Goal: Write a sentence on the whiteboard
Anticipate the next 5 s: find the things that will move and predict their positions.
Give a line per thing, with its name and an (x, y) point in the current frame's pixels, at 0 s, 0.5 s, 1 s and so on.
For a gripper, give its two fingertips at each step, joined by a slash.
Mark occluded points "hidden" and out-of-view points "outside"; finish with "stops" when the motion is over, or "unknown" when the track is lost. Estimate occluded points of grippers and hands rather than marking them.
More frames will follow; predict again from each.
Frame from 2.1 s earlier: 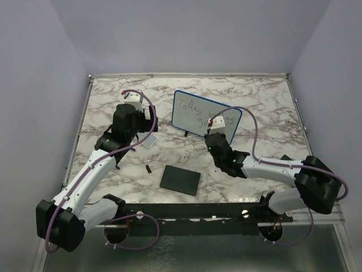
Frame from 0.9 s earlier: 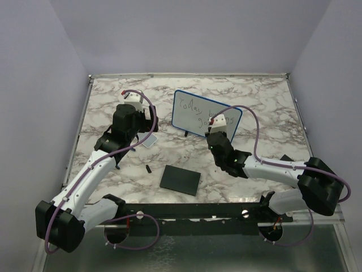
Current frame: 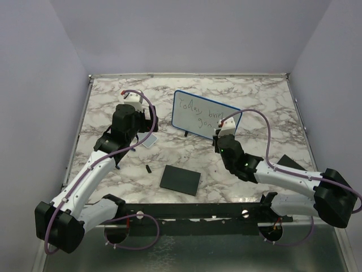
white marker pen: (218, 135) (220, 133) (218, 134) (218, 134) (220, 133) (221, 132) (222, 132) (223, 133) (223, 134) (226, 135) (227, 136)
robot's right gripper: (218, 134)/(218, 134) (219, 132)/(220, 132) (218, 133)/(218, 133) (218, 134)/(219, 133) (220, 133)/(221, 132) (222, 129)/(223, 129) (222, 128)/(223, 128) (223, 132)/(223, 132) (223, 134)/(224, 134) (225, 136)/(225, 136) (227, 136)/(228, 136)

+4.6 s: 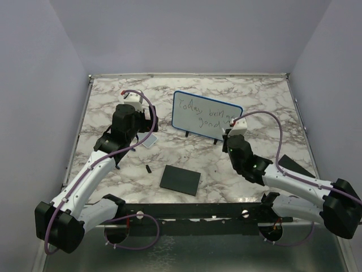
robot's left gripper: (137, 116)/(157, 118) (137, 116)/(157, 118) (137, 116)/(157, 118) (137, 116)/(157, 118) (137, 116)/(157, 118) (137, 118)/(158, 119) (140, 141)/(158, 137) (142, 164)/(157, 158) (146, 169)/(152, 166) (150, 168)/(153, 167) (154, 168)/(158, 167)
robot's right gripper: (225, 134)/(226, 134) (227, 136)/(228, 136) (228, 136)/(228, 136) (228, 135)/(229, 135) (228, 135)/(229, 135) (226, 136)/(227, 136) (224, 139)/(225, 139) (225, 140)/(226, 140) (225, 141)/(226, 141) stops

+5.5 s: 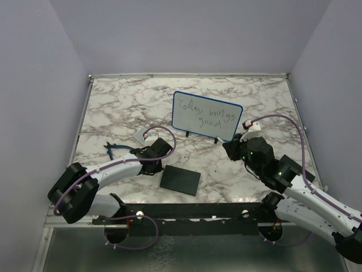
white marker pen: (226, 142) (225, 142) (225, 141) (227, 139) (216, 158) (216, 164) (216, 169) (216, 171) stops
robot's left gripper: (156, 169)/(157, 169) (154, 166)/(155, 166) (164, 137)/(164, 137) (181, 144)/(182, 144) (197, 167)/(197, 167) (198, 174)/(198, 174) (199, 178)/(199, 178) stops
robot's right gripper: (225, 143)/(225, 143) (225, 145)/(225, 144) (223, 139)/(224, 139) (227, 141)/(227, 141) (220, 158)/(220, 158) (220, 166)/(220, 166) (219, 167)/(219, 167) (218, 170)/(218, 170) stops

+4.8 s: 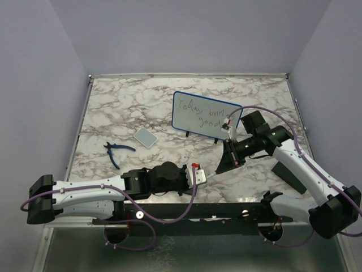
white marker pen: (214, 173) (217, 173) (216, 173) (216, 173) (215, 173) (215, 174) (214, 175) (213, 176) (212, 177) (209, 180) hidden
robot's right gripper: (217, 172)/(217, 172) (220, 172)/(220, 172) (219, 171)/(219, 171) (218, 172)/(218, 172) (217, 172)/(217, 172) (217, 174)/(218, 174) (216, 174)/(217, 174) (216, 176)/(216, 176) (214, 176)/(214, 176) (211, 178)/(211, 178) (208, 180)/(208, 180)

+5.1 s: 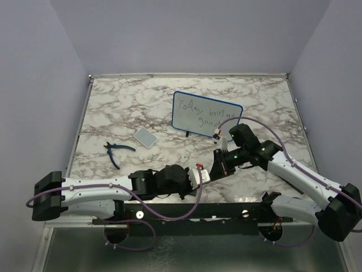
white marker pen: hidden hidden hidden hidden (215, 172) hidden hidden hidden hidden (240, 154) (240, 154)
small black marker cap: hidden hidden hidden hidden (205, 173) hidden hidden hidden hidden (237, 162) (237, 162)
robot's left gripper: (200, 185)/(200, 185) (197, 187)/(197, 188) (193, 190)/(193, 190) (189, 193)/(189, 193) (193, 164)/(205, 183) (176, 145)/(193, 158) (140, 124)/(160, 125) (127, 122)/(147, 121) (126, 122)/(146, 120) (124, 123)/(144, 121) (119, 124)/(139, 120)
robot's right gripper: (208, 181)/(208, 181) (204, 185)/(205, 185) (198, 188)/(198, 188) (194, 192)/(194, 192) (206, 177)/(207, 177) (240, 163)/(241, 163) (256, 159)/(256, 159) (250, 145)/(250, 145) (246, 145)/(247, 146) (243, 147)/(249, 152) (245, 138)/(258, 148)

